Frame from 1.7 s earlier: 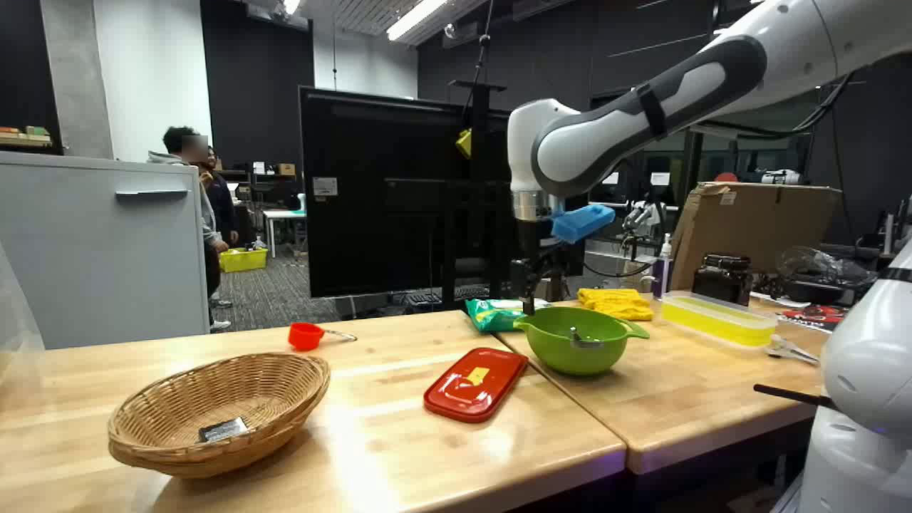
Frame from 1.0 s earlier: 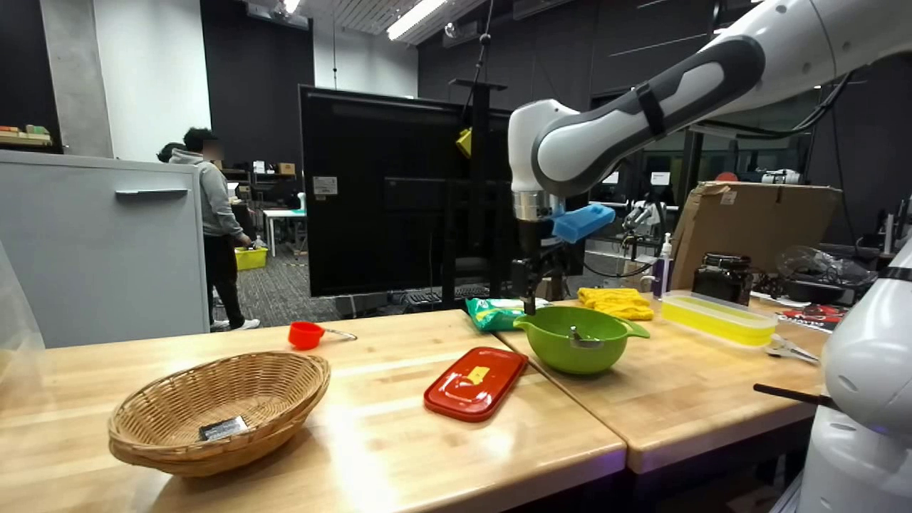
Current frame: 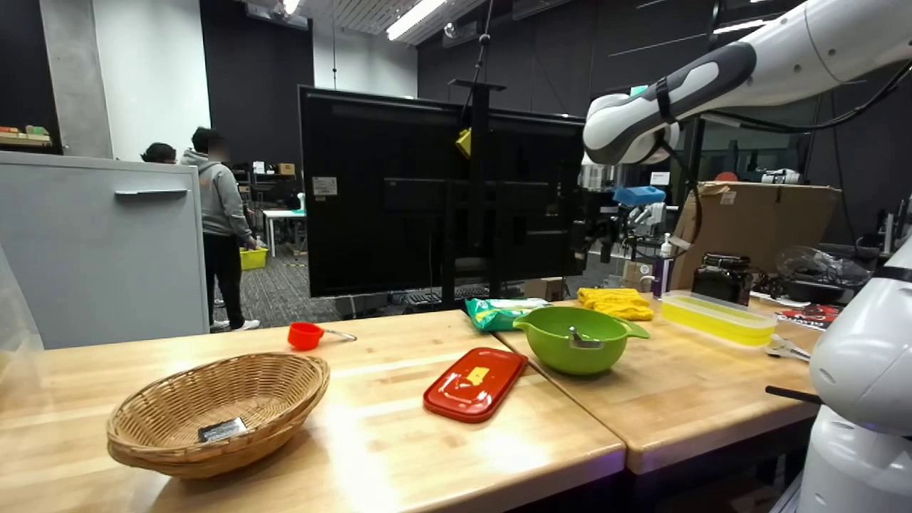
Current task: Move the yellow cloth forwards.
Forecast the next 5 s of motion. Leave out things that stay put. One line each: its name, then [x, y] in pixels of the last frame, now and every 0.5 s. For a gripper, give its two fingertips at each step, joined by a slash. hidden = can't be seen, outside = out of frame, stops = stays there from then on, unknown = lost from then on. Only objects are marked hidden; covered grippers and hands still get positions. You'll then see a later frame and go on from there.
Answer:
gripper: [604, 262]/[583, 269] [611, 261]/[589, 267] [611, 262]/[591, 268] [611, 266]/[592, 273] [613, 265]/[596, 271] [612, 268]/[596, 273] [622, 280]/[605, 285] [622, 287]/[605, 292] [622, 297]/[606, 302] [616, 301]/[609, 303] [612, 301]/[609, 302]

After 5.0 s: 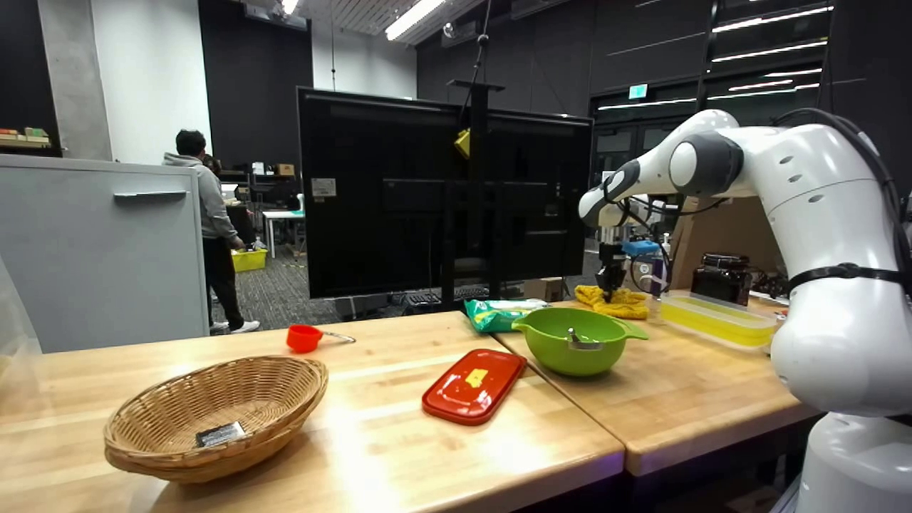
yellow knitted cloth: [614, 304] [614, 302] [619, 306] [624, 310] [635, 322] [648, 333] [662, 343] [673, 353] [680, 360] [685, 362] [688, 363]
clear and yellow plastic container: [717, 319] [717, 319] [731, 324] [746, 330] [767, 337] [786, 343] [797, 347] stops
gripper: [612, 301]/[609, 302] [612, 302]/[610, 303] [616, 305]/[612, 306] [625, 312]/[621, 313] [634, 321]/[630, 322] [648, 332]/[643, 332] [662, 341]/[657, 341] [675, 351]/[669, 350] [682, 357]/[676, 357] [692, 361]/[673, 359] [709, 353]/[672, 353]

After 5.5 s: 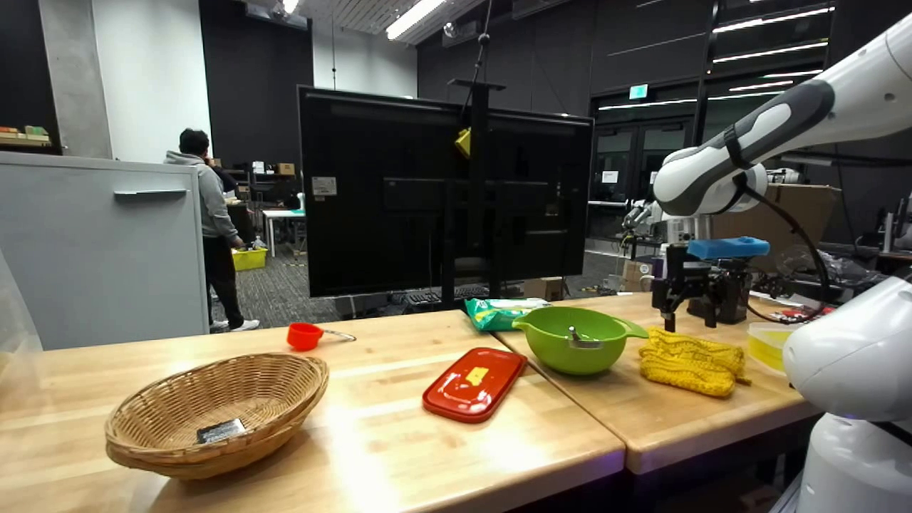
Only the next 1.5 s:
gripper: [709, 327]/[673, 332] [690, 286]/[656, 291] [649, 250]/[619, 257] [609, 237]/[579, 241]

